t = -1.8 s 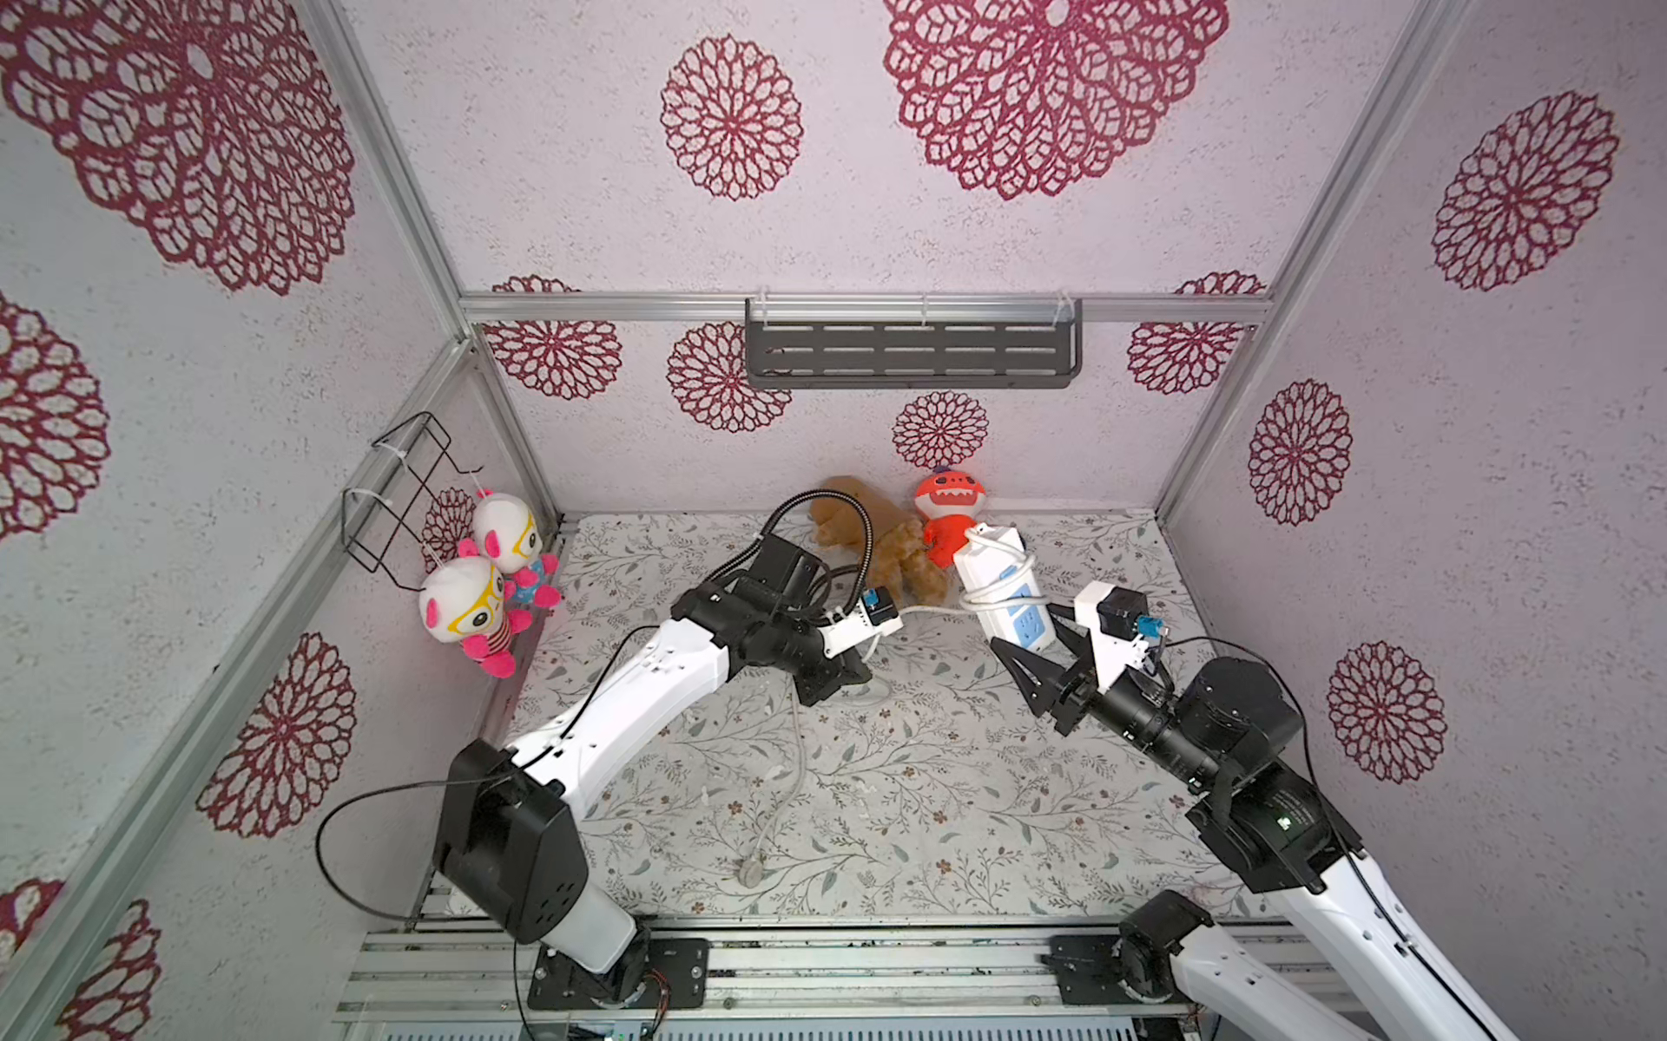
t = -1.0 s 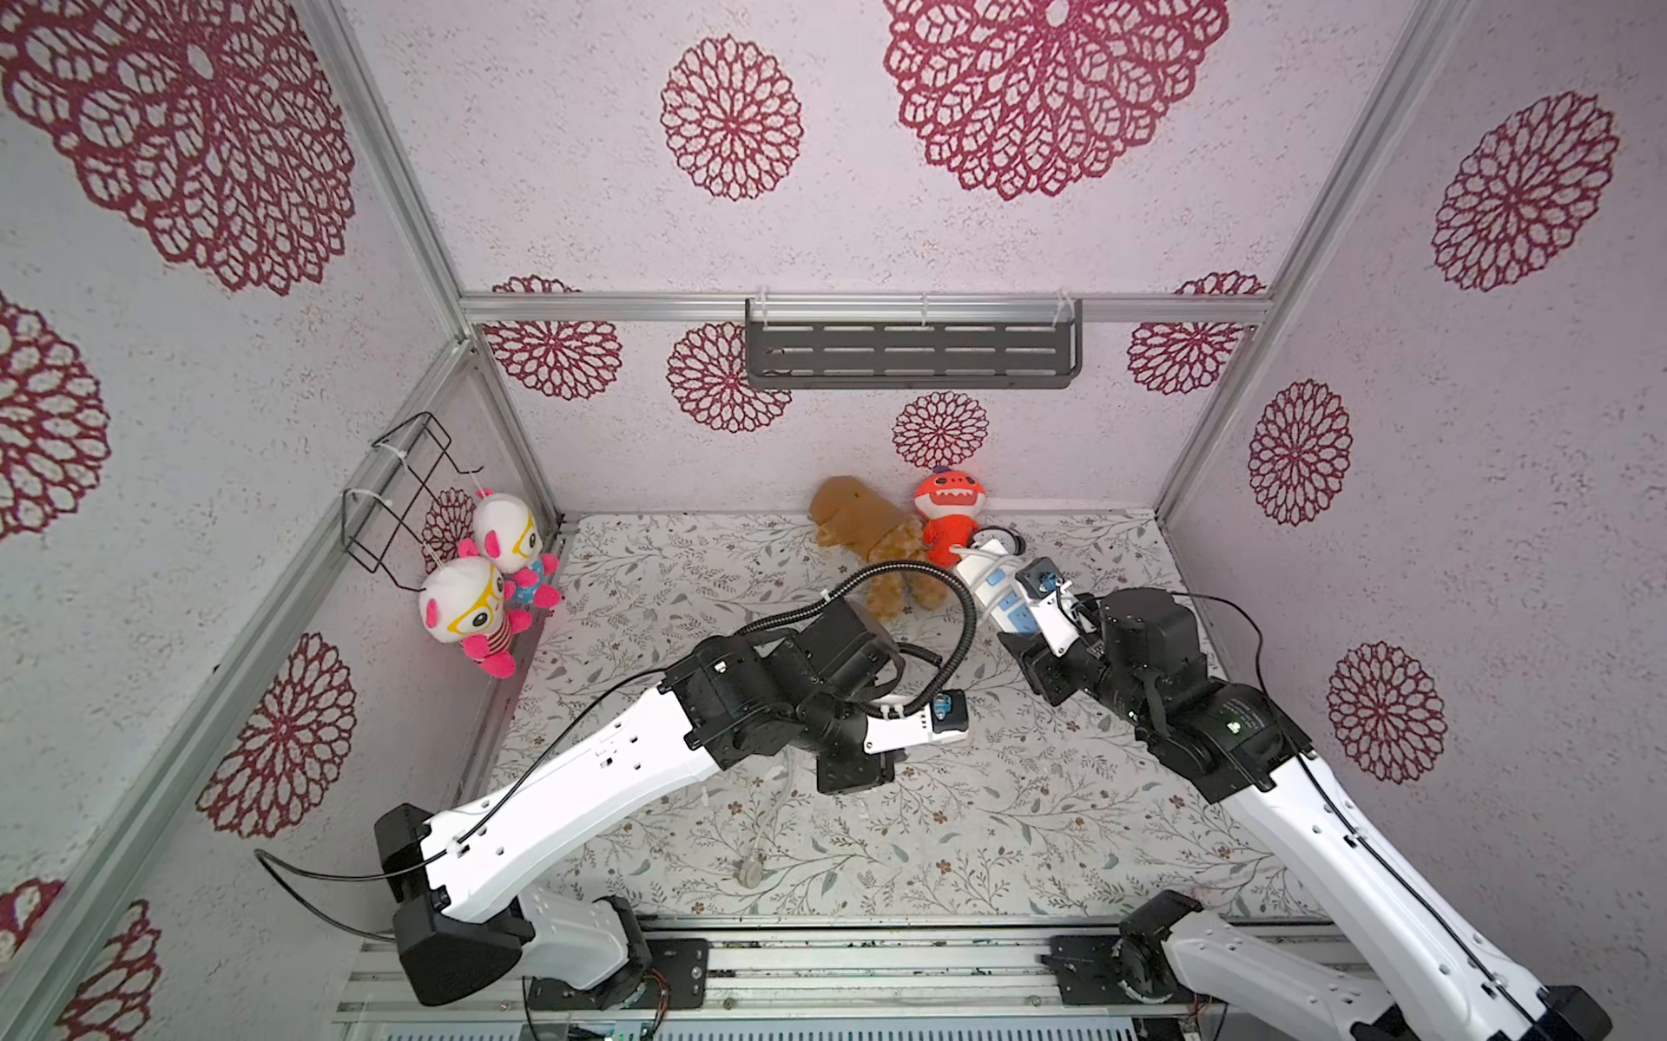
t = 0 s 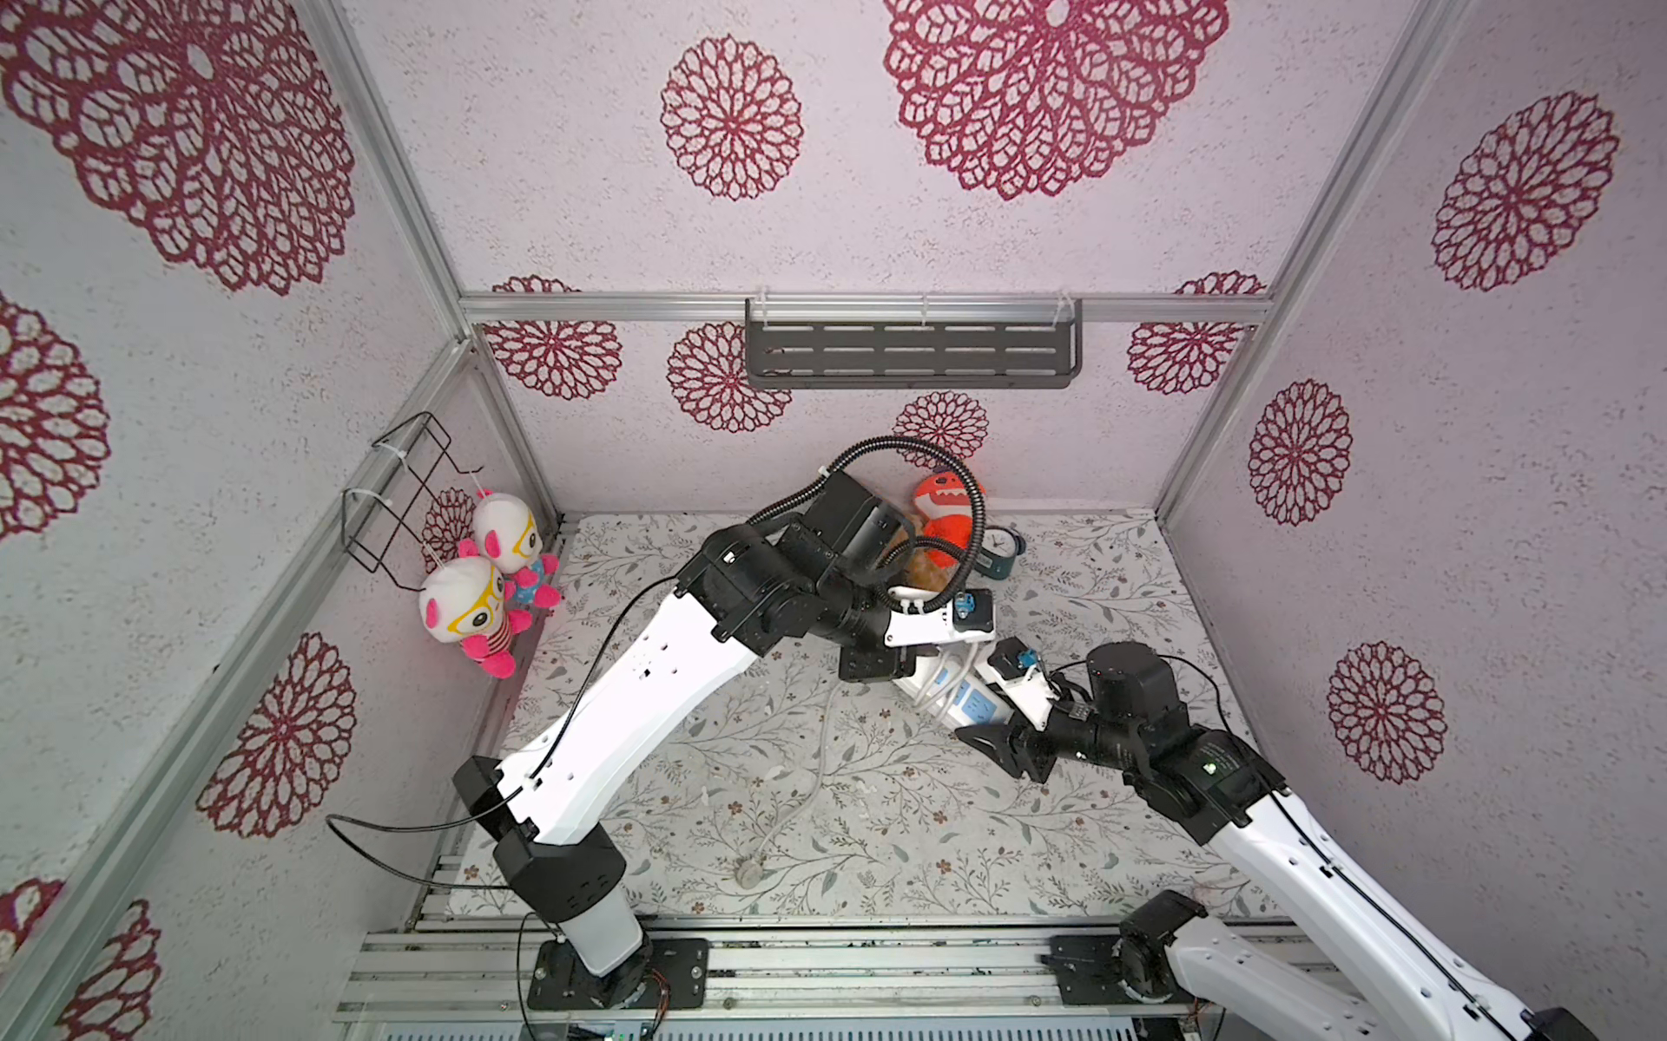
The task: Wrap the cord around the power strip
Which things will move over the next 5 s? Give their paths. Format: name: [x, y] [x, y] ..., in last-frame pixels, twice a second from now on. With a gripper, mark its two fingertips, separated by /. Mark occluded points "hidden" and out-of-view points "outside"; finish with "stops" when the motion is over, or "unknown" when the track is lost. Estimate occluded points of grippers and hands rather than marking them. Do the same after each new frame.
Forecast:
white and blue power strip: [953, 695] [947, 698] [972, 671] [984, 626] [982, 602] [975, 590] [982, 586] [1009, 590] [1040, 572] [1015, 606] [974, 645]
white power cord: [886, 695] [899, 684] [904, 676] [909, 664] [916, 664] [922, 658] [926, 647] [928, 641] [940, 663] [929, 691] [906, 708]
robot's left gripper: [931, 646]/[931, 651] [938, 625]/[938, 630] [930, 635]/[931, 639] [944, 632]/[948, 648] [965, 645]/[974, 674] [983, 666]/[998, 697] [940, 681]/[942, 683] [887, 670]/[890, 672] [889, 715]/[891, 717] [877, 703]/[879, 706] [923, 686]/[924, 691]
robot's right gripper: [959, 731]/[980, 695] [955, 745]/[970, 702] [975, 717]/[997, 673] [976, 668]/[1005, 627] [977, 647]/[1008, 609] [970, 639]/[1001, 602] [984, 630]/[1016, 594] [1001, 648]/[1035, 613] [1037, 612]/[1079, 585] [1023, 634]/[1060, 610] [977, 687]/[1005, 659]

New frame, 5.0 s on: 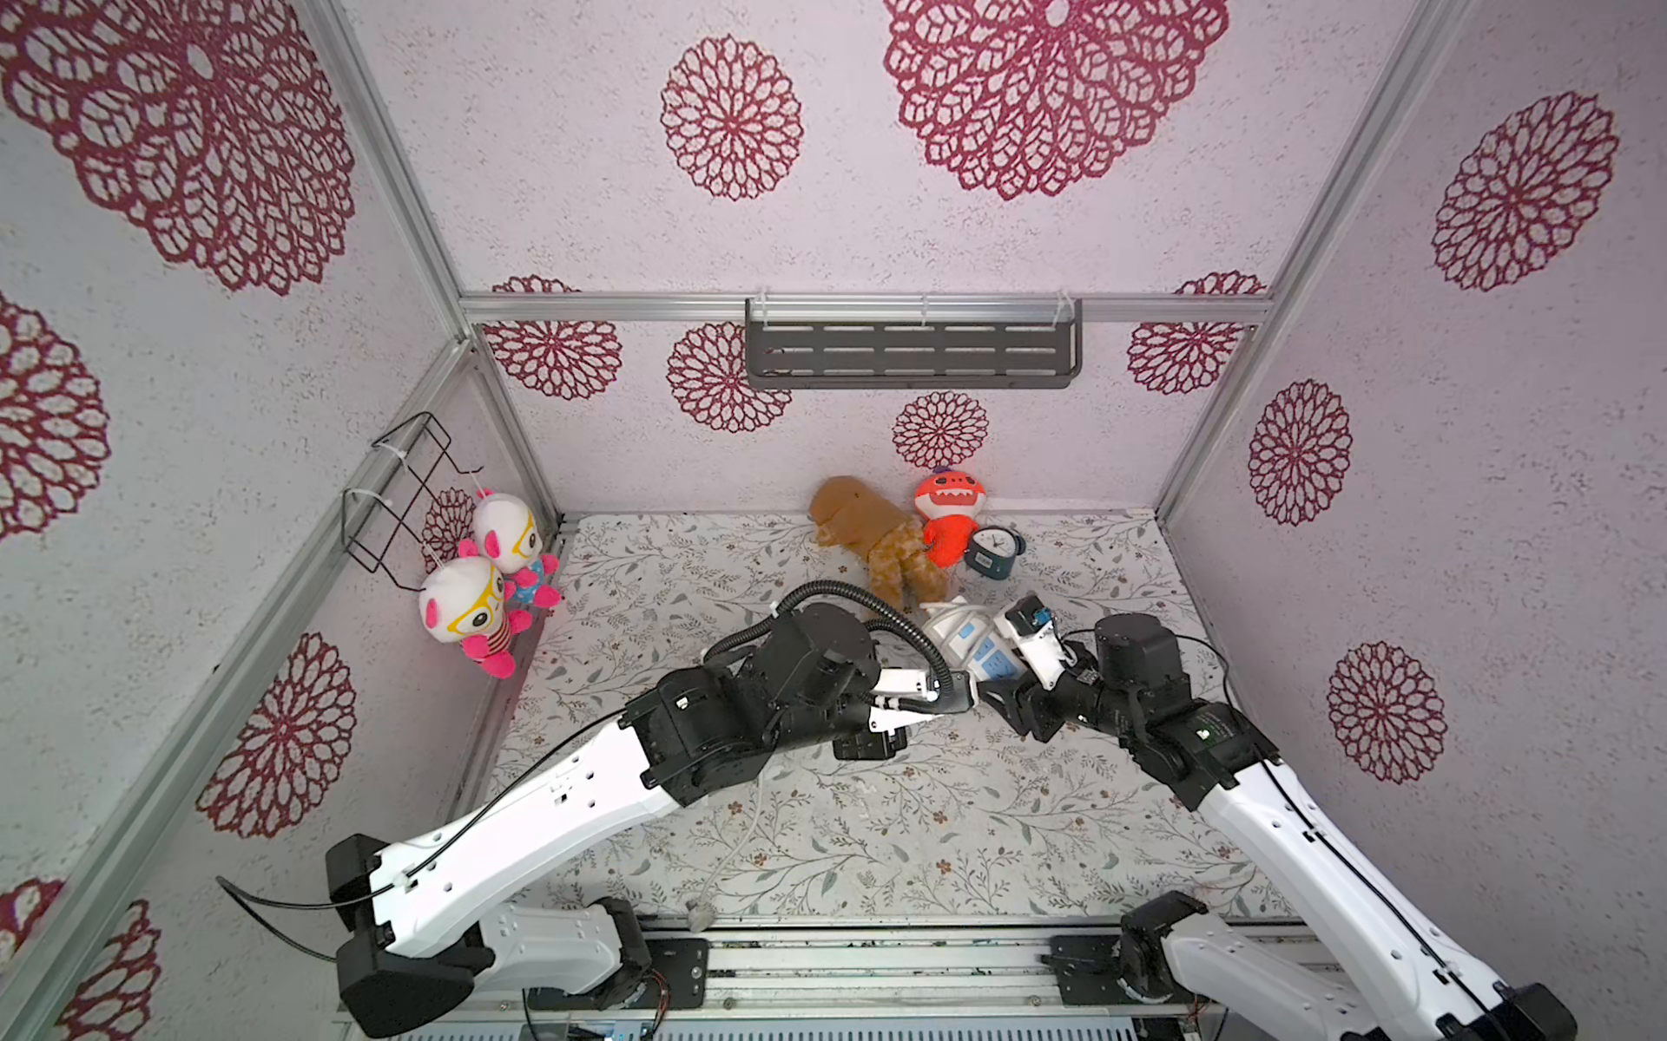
white and blue power strip: [974, 645] [943, 697] [930, 700] [932, 675] [930, 653] [928, 628] [943, 600] [1010, 575] [1026, 584] [1030, 598] [977, 649]
white power cord: [906, 708] [886, 687] [886, 687] [898, 667] [896, 664] [907, 650] [920, 634] [972, 608] [985, 624] [992, 638] [947, 656]
robot's left gripper: [923, 686]/[924, 691] [921, 610]/[921, 615] [922, 618]/[922, 622] [932, 648]/[931, 661] [938, 675]/[942, 699] [968, 669]/[977, 697] [960, 702]/[964, 708] [936, 709]/[937, 711] [932, 752]/[933, 755] [941, 766]/[942, 769] [950, 712]/[950, 716]
robot's right gripper: [977, 687]/[1005, 659] [948, 736]/[965, 700] [943, 748]/[956, 704] [943, 721]/[956, 672] [940, 702]/[955, 653] [933, 678]/[950, 631] [944, 649]/[967, 606] [1019, 616]/[1052, 586] [1034, 624]/[1070, 604] [1030, 641]/[1065, 624] [976, 696]/[1003, 671]

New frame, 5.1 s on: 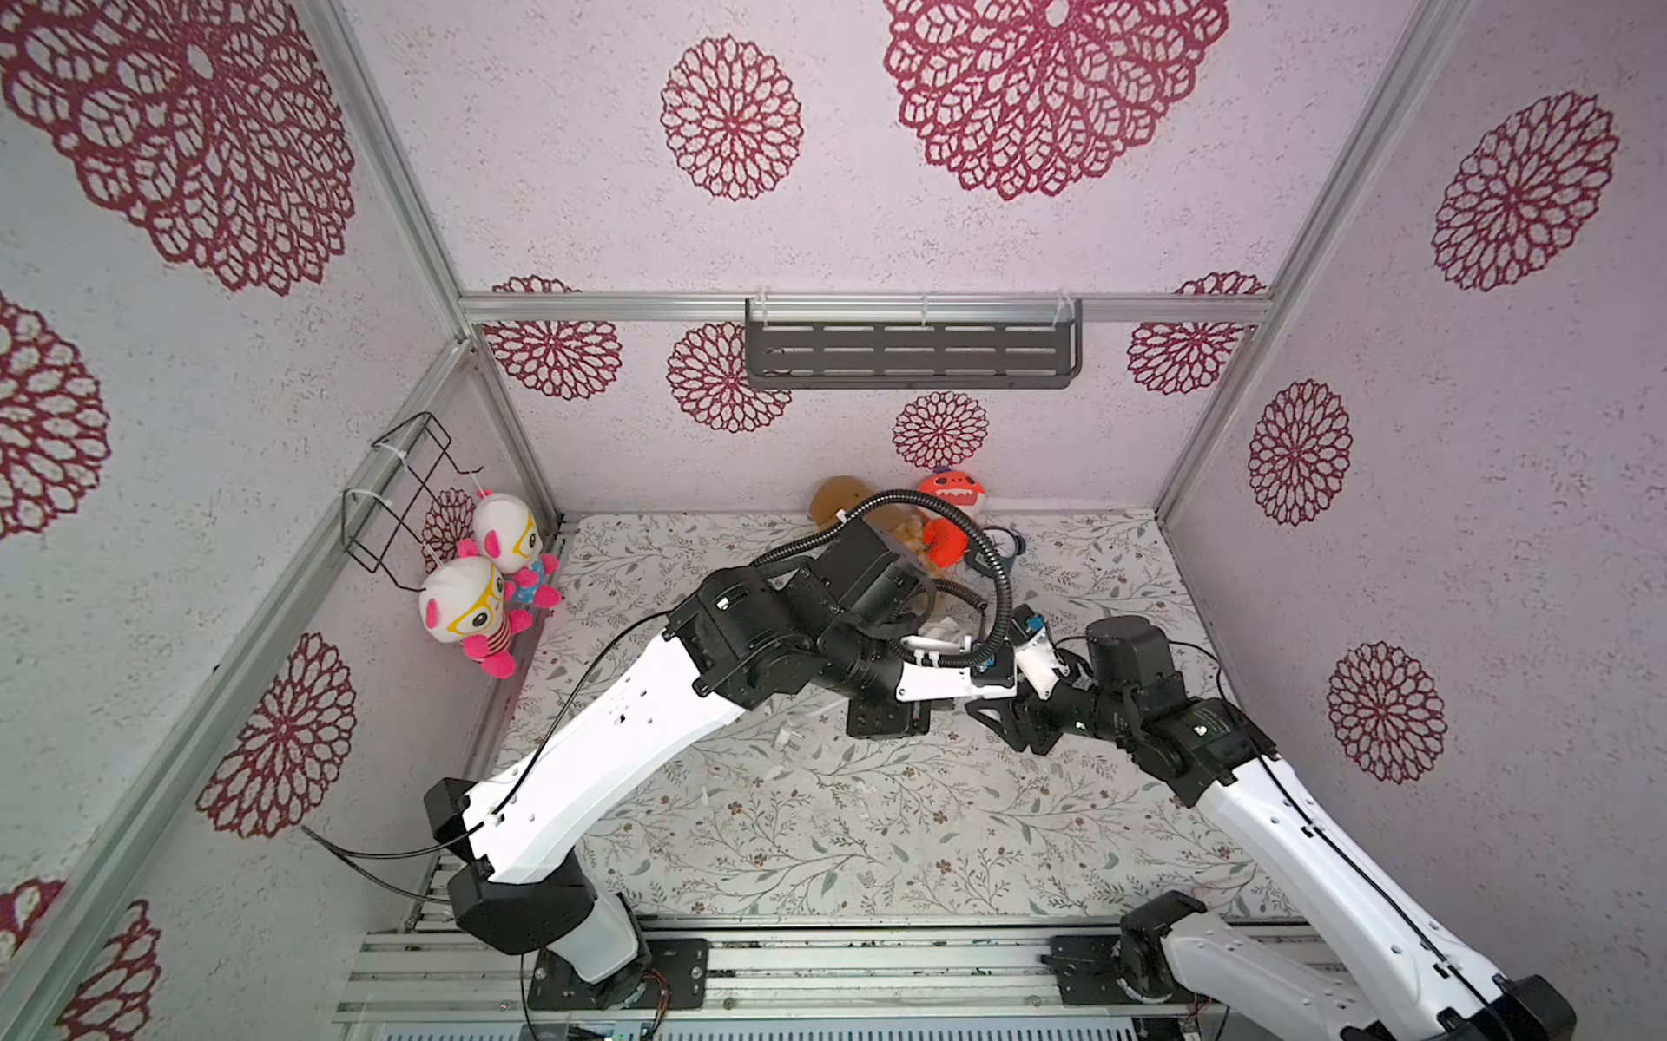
white and blue power strip: [969, 656] [927, 710] [899, 716] [923, 686] [937, 659] [943, 642] [948, 624] [963, 607] [999, 593] [997, 610] [1000, 608]
white power cord: [940, 658] [909, 684] [893, 682] [912, 661] [927, 644] [934, 635] [940, 626] [952, 616] [977, 604] [971, 614] [975, 618]
robot's left gripper: [949, 704]/[949, 708] [944, 637]/[943, 642] [947, 627]/[947, 631] [949, 635]/[948, 638] [959, 662]/[960, 666] [985, 675]/[986, 680] [983, 690]/[985, 696] [964, 722]/[967, 726] [913, 721]/[915, 723] [840, 689]/[843, 692] [868, 703]/[870, 706]
robot's right gripper: [971, 707]/[996, 680] [934, 754]/[949, 717] [915, 762]/[926, 719] [932, 733]/[948, 685] [941, 697]/[968, 653] [945, 673]/[976, 632] [944, 666]/[975, 626] [954, 654]/[988, 615] [1003, 634]/[1041, 603] [992, 662]/[1025, 629] [1007, 645]/[1043, 620]

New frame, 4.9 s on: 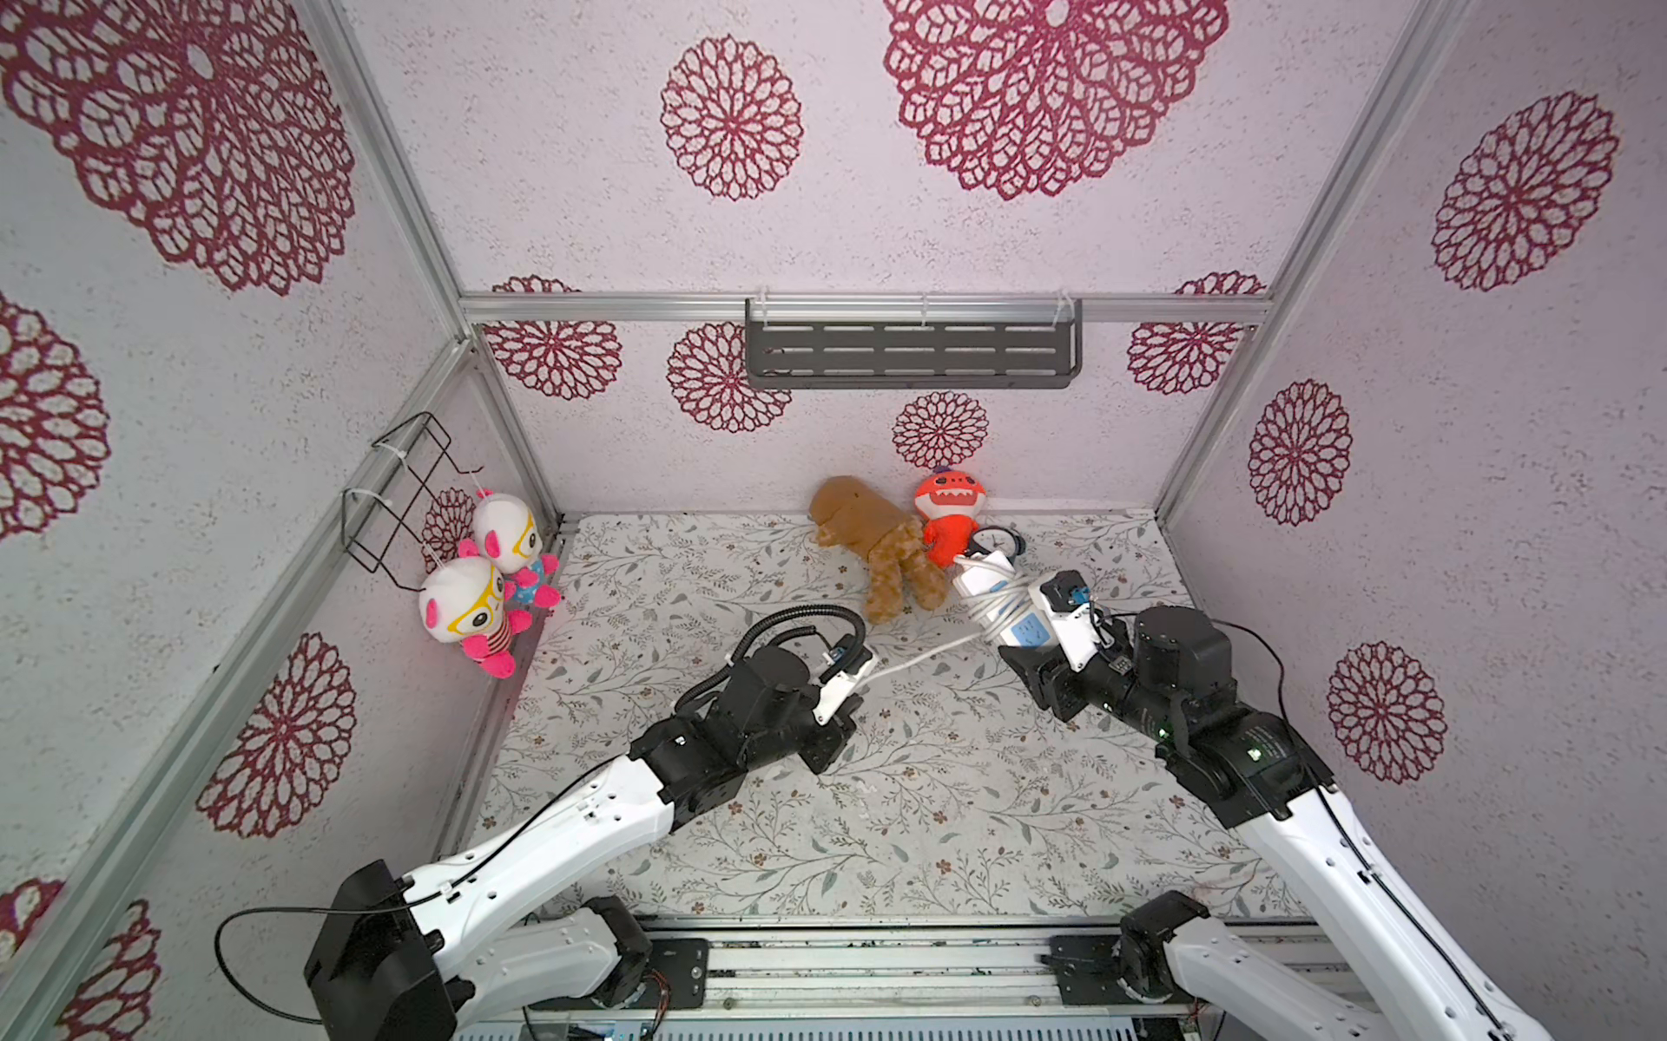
white and blue power strip: [1005, 604] [977, 627] [938, 697] [898, 721] [891, 721] [886, 710] [883, 706] [887, 693] [899, 663] [910, 650] [914, 644]
white power cord: [979, 614] [959, 632] [925, 692] [896, 709] [891, 710] [891, 703] [886, 698] [890, 683] [903, 656] [915, 644] [919, 641]
robot's left gripper: [854, 699]/[856, 702] [891, 677]/[892, 681] [914, 666]/[914, 671] [918, 652]/[918, 656] [924, 649]/[924, 659] [923, 626]/[924, 654] [915, 624]/[916, 665] [901, 632]/[906, 675] [903, 645]/[910, 680] [906, 642]/[914, 671] [920, 646]/[930, 680]
robot's right gripper: [1005, 648]/[1041, 621] [983, 669]/[1013, 643] [937, 739]/[957, 704] [908, 764]/[918, 722] [910, 760]/[919, 714] [907, 753]/[915, 704] [907, 748]/[914, 697] [910, 737]/[918, 685] [917, 715]/[931, 664] [926, 700]/[946, 652] [925, 692]/[947, 646]

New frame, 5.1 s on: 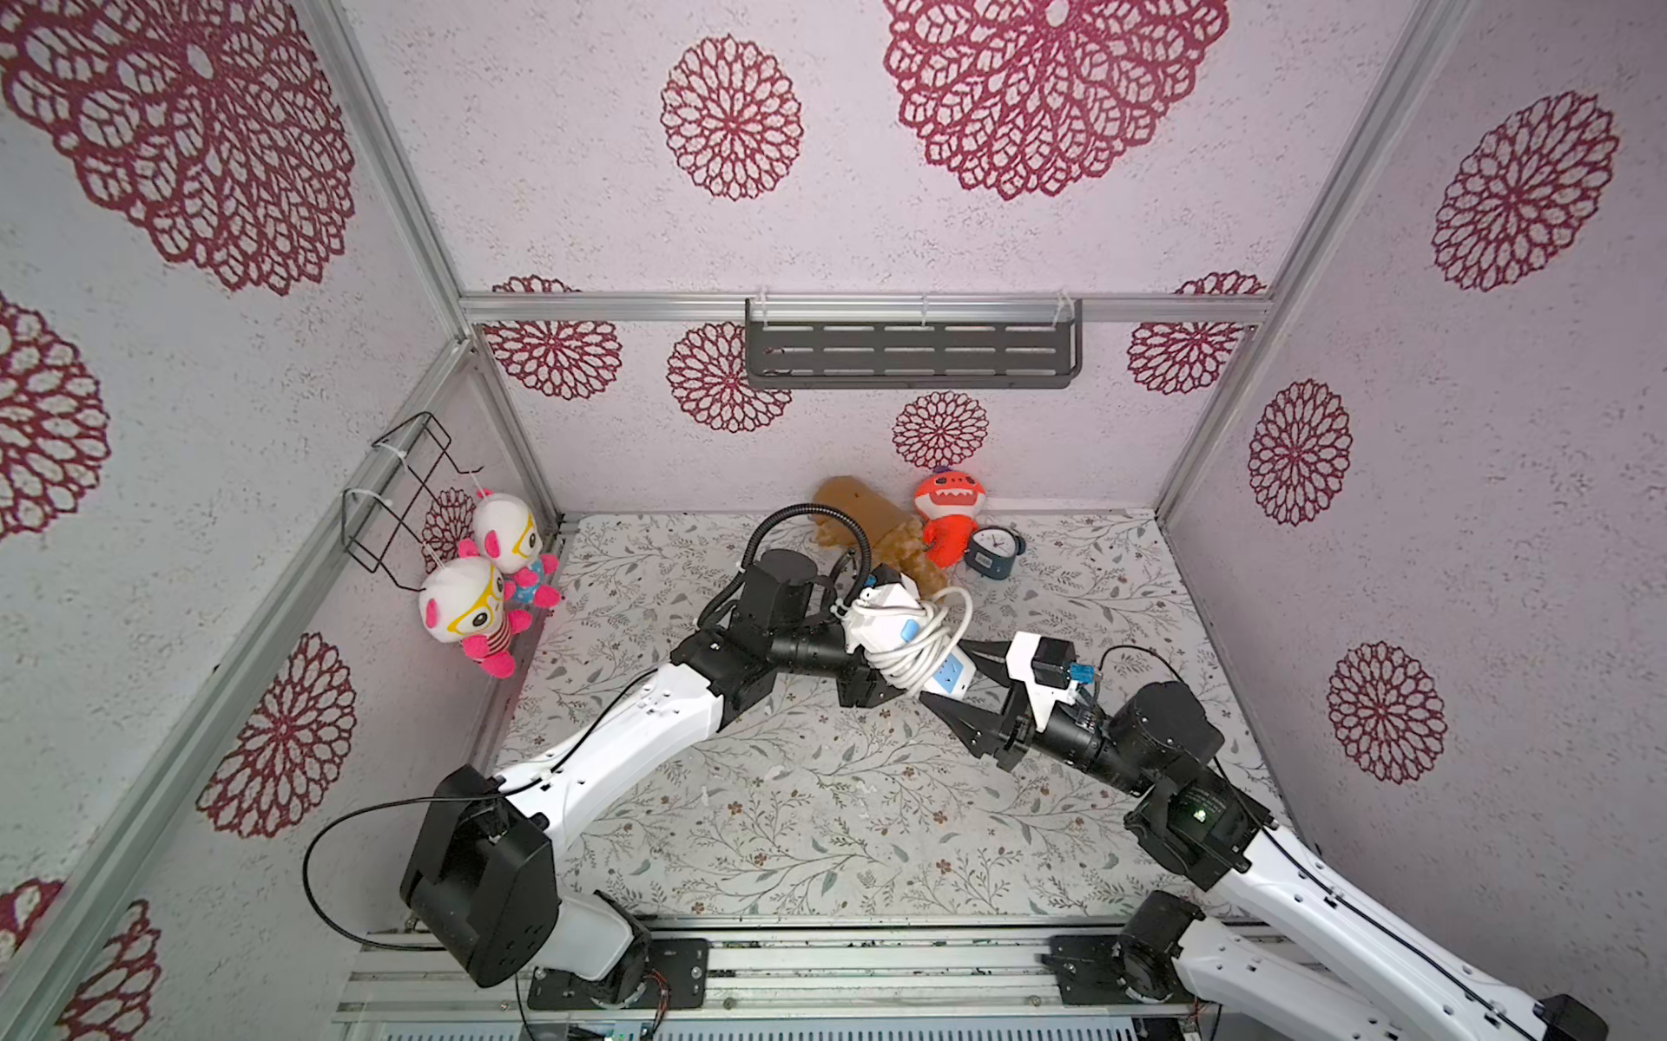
white and blue power strip: [914, 643] [914, 640] [922, 643] [932, 651] [941, 661] [947, 685] [949, 701] [952, 716] stops
white power cord: [920, 640] [920, 638] [922, 643] [928, 651] [936, 660] [942, 683] [943, 697] stops
robot's left gripper: [924, 646]/[934, 679] [930, 654]/[933, 663] [913, 682]/[917, 690] [894, 708]/[898, 716] [903, 732]/[907, 738] [900, 755]/[905, 760] [906, 765]/[910, 769] [902, 778]/[906, 781] [882, 779]/[895, 788] [872, 741]/[887, 752] [868, 726]/[884, 738]
robot's right gripper: [923, 691]/[945, 646] [924, 686]/[948, 642] [929, 687]/[955, 646] [933, 693]/[962, 659] [938, 694]/[971, 669] [942, 717]/[977, 698] [945, 732]/[980, 716] [941, 749]/[977, 736] [942, 741]/[980, 733] [950, 751]/[996, 739] [957, 761]/[1011, 745]

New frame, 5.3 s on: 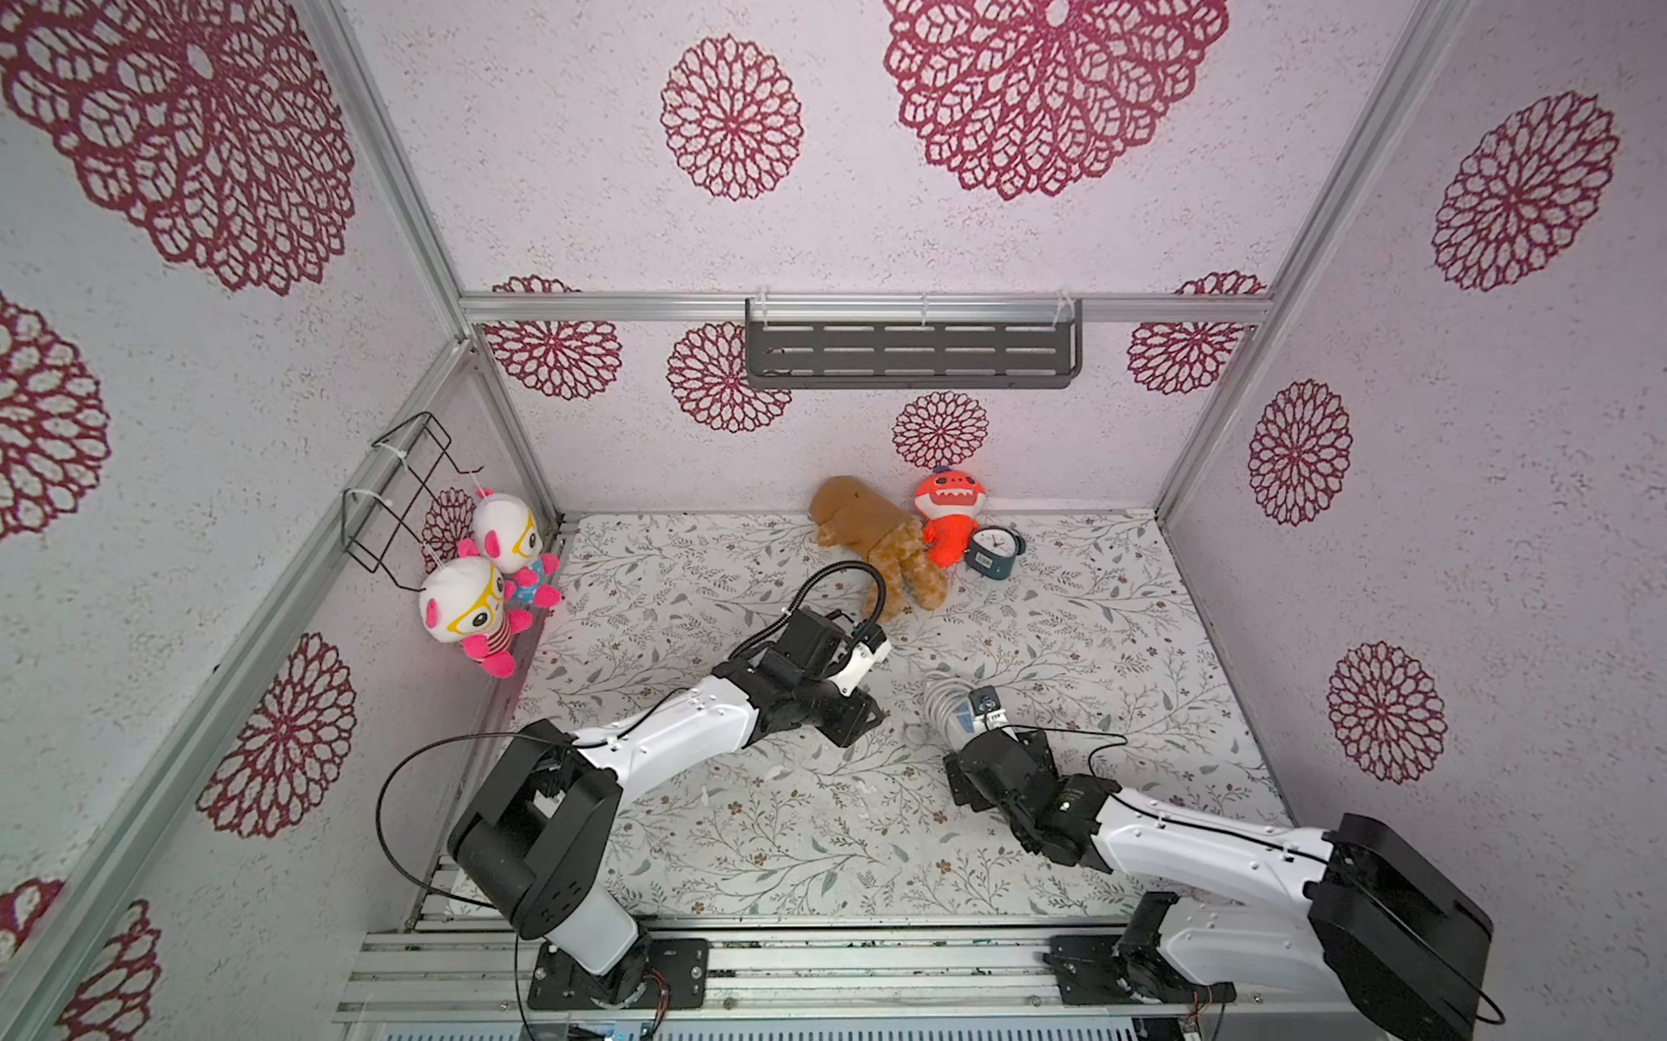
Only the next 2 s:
robot's left gripper: [863, 707]/[879, 719] [725, 621]/[761, 630] [571, 665]/[629, 652] [583, 665]/[646, 652] [578, 641]/[642, 628]
robot's right gripper: [956, 756]/[1016, 739] [991, 697]/[1064, 688] [1120, 687]/[1192, 712] [1082, 668]/[1148, 680] [1079, 651]/[1145, 661]

